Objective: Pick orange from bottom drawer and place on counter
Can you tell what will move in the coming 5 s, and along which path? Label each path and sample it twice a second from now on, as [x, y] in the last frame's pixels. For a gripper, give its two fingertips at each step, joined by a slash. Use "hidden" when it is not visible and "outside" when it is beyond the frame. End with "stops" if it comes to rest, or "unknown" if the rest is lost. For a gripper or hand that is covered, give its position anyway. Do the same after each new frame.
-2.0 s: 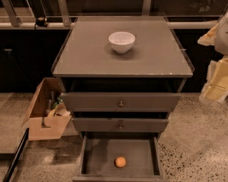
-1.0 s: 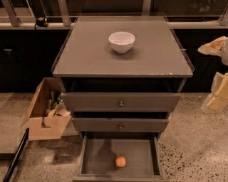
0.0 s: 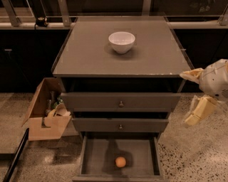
robot gripper: [180, 75]/[184, 125] [180, 77]/[183, 126] [180, 81]/[180, 129] [173, 91]/[168, 131] [169, 98]/[160, 135] [166, 103]/[157, 139] [162, 108]/[152, 142] [157, 112]/[148, 145] [154, 116]/[145, 148] [151, 121]/[143, 152] [149, 127]/[140, 156]

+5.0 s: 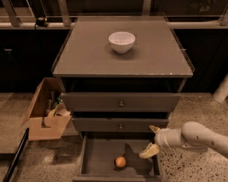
robot gripper: [149, 127]/[140, 156] [147, 130]/[137, 158] [144, 132]/[135, 159] [142, 135]/[133, 161] [142, 137]/[132, 163] [141, 137]/[131, 164] [139, 137]/[128, 164] [135, 138]/[125, 163] [133, 140]/[123, 164] [132, 142]/[121, 166] [132, 143]/[119, 166]

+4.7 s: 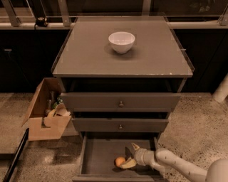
orange: [120, 162] [120, 162] [120, 162] [120, 162] [120, 162] [120, 162] [121, 161] [122, 159] [122, 159] [122, 159] [123, 156]
robot gripper: [132, 143]/[120, 166] [132, 143]/[118, 166] [131, 143]/[117, 165] [131, 146]/[117, 168] [130, 147]/[116, 169] [128, 149]/[115, 170] [126, 151]/[115, 166] [123, 153]/[116, 163] [122, 153]/[116, 163] [122, 153]/[116, 162] [122, 149]/[117, 160]

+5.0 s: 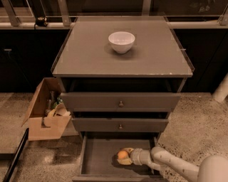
orange: [123, 156] [124, 153] [124, 151] [124, 151] [124, 150] [125, 149] [126, 147] [127, 145] [125, 146] [123, 147] [123, 143]
robot gripper: [122, 149]/[117, 160] [124, 146]/[118, 157] [125, 144]/[118, 155] [125, 143]/[118, 154] [124, 142]/[117, 155] [124, 141]/[117, 155] [124, 138]/[119, 154] [123, 136]/[120, 153] [121, 137]/[118, 155] [118, 138]/[117, 157] [117, 133]/[117, 153]

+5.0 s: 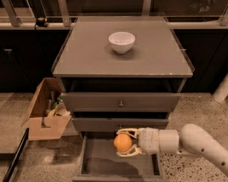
orange: [123, 143] [123, 132] [124, 121] [126, 110] [129, 100] [133, 90] [135, 79] [136, 70] [138, 64] [137, 64] [140, 59]
robot gripper: [117, 133]/[117, 153] [116, 121]/[116, 143] [117, 110]/[117, 132] [119, 100]/[118, 122] [123, 89]/[122, 111] [127, 79]/[126, 101] [129, 69]/[128, 90] [129, 60]/[130, 81] [131, 56]/[131, 74] [131, 56]/[131, 74] [134, 50]/[134, 69]

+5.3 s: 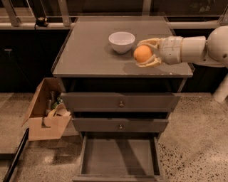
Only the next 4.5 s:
orange: [143, 54] [146, 50] [149, 46] [151, 43] [151, 41] [151, 40] [151, 39] [171, 43] [170, 46] [171, 49]
robot gripper: [137, 45]/[137, 65] [140, 41]/[140, 60] [144, 38]/[142, 56] [146, 34]/[144, 52] [146, 32]/[144, 49] [146, 32]/[144, 49] [147, 30]/[145, 47] [154, 18]/[148, 61] [155, 16]/[148, 60] [158, 15]/[149, 59]

